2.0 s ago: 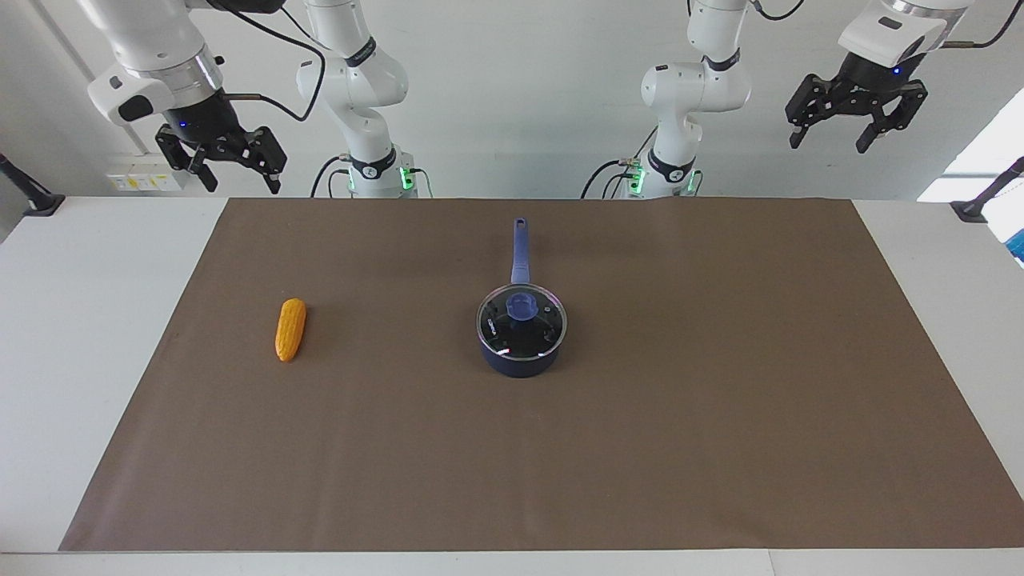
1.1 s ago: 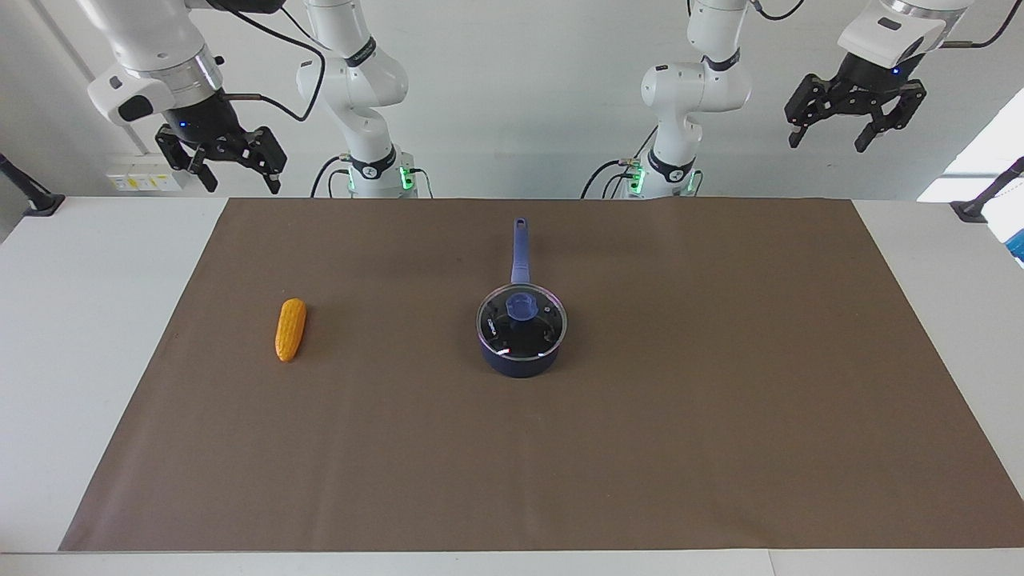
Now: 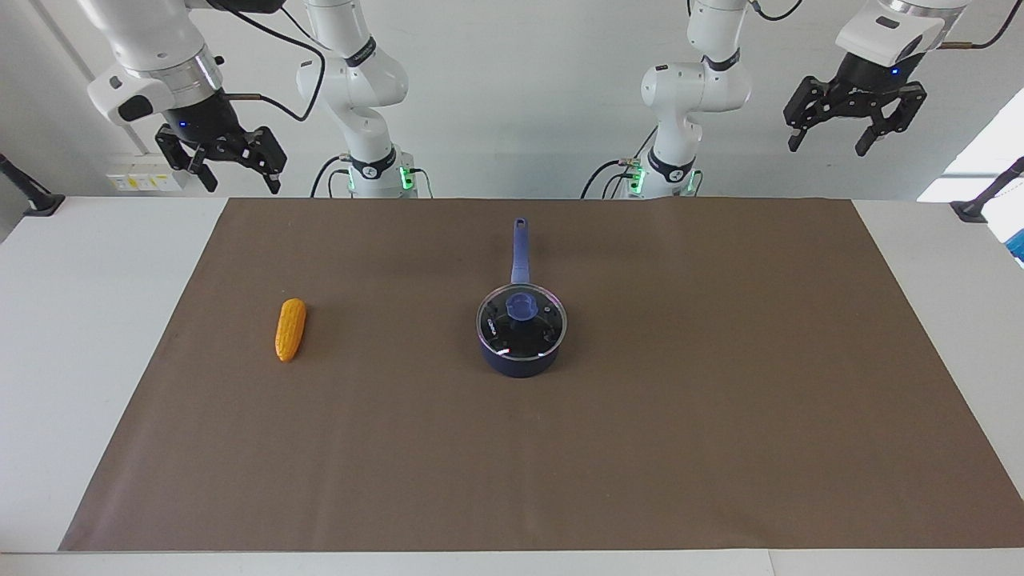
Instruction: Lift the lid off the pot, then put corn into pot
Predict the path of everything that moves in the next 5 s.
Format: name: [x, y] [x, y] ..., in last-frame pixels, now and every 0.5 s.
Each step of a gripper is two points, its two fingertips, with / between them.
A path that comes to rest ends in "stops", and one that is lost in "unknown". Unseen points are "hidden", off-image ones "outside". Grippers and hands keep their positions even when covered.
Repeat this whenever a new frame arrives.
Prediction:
yellow corn cob: [290, 330] [290, 330] [290, 330] [290, 330] [290, 330] [291, 330] [283, 326] [257, 318] [252, 291] [276, 276] [310, 270]
robot's left gripper: [797, 147]/[860, 150] [772, 155]/[836, 161] [698, 178]/[758, 183] [632, 201]/[689, 205] [562, 228]/[616, 232] [512, 269]/[561, 269] [497, 291]/[544, 290] [496, 307]/[543, 305] [498, 312]/[541, 310] [503, 314]/[536, 311] [506, 312]/[535, 310]
robot's right gripper: [215, 187]/[274, 189] [212, 187]/[271, 190] [222, 239]/[276, 242] [247, 309]/[294, 313] [267, 325]/[310, 330] [269, 335]/[310, 339] [281, 334]/[299, 336] [243, 335]/[263, 337] [230, 298]/[250, 302] [266, 284]/[284, 291] [299, 278]/[316, 287]

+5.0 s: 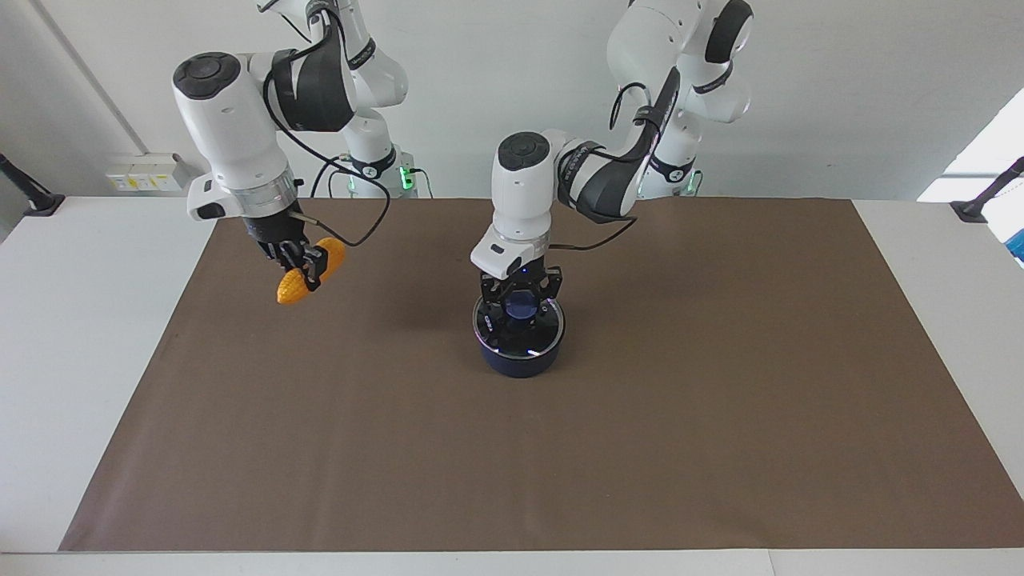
yellow corn cob: [310, 270] [357, 266] [396, 264] [434, 276] [492, 289] [507, 307] [522, 319] [523, 323] [523, 325] [522, 329] [521, 334]
glass lid with blue knob: [518, 320] [536, 299] [606, 306] [684, 324] [748, 332] [778, 334] [779, 348] [764, 352] stops
robot's left gripper: [506, 312]/[535, 310] [524, 288]/[554, 284] [596, 294]/[627, 292] [670, 314]/[701, 315] [738, 323]/[770, 326] [771, 325]/[802, 330] [772, 337]/[802, 344] [757, 342]/[786, 348] [754, 342]/[782, 346] [751, 341]/[781, 345] [754, 338]/[800, 344]
robot's right gripper: [299, 278]/[316, 287] [345, 273]/[361, 282] [383, 271]/[398, 281] [418, 282]/[433, 292] [480, 294]/[497, 301] [498, 314]/[517, 314] [510, 327]/[529, 324] stops

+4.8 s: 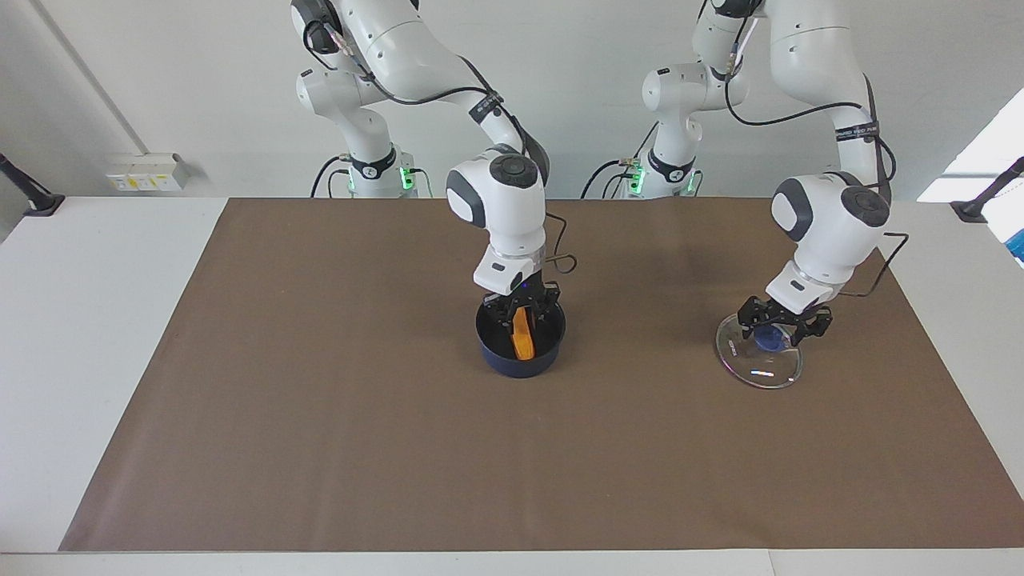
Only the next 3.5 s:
robot's left gripper: [748, 338]/[792, 344] [763, 326]/[813, 334] [790, 263]/[848, 272] [806, 203]/[869, 213] [793, 175]/[856, 185] [801, 169]/[865, 177] stops
robot's right gripper: [512, 332]/[534, 328] [511, 332]/[536, 327] [485, 310]/[514, 307] [411, 262]/[460, 258] [342, 232]/[396, 229] [307, 201]/[362, 200] [246, 182]/[305, 180] [226, 181]/[283, 181]

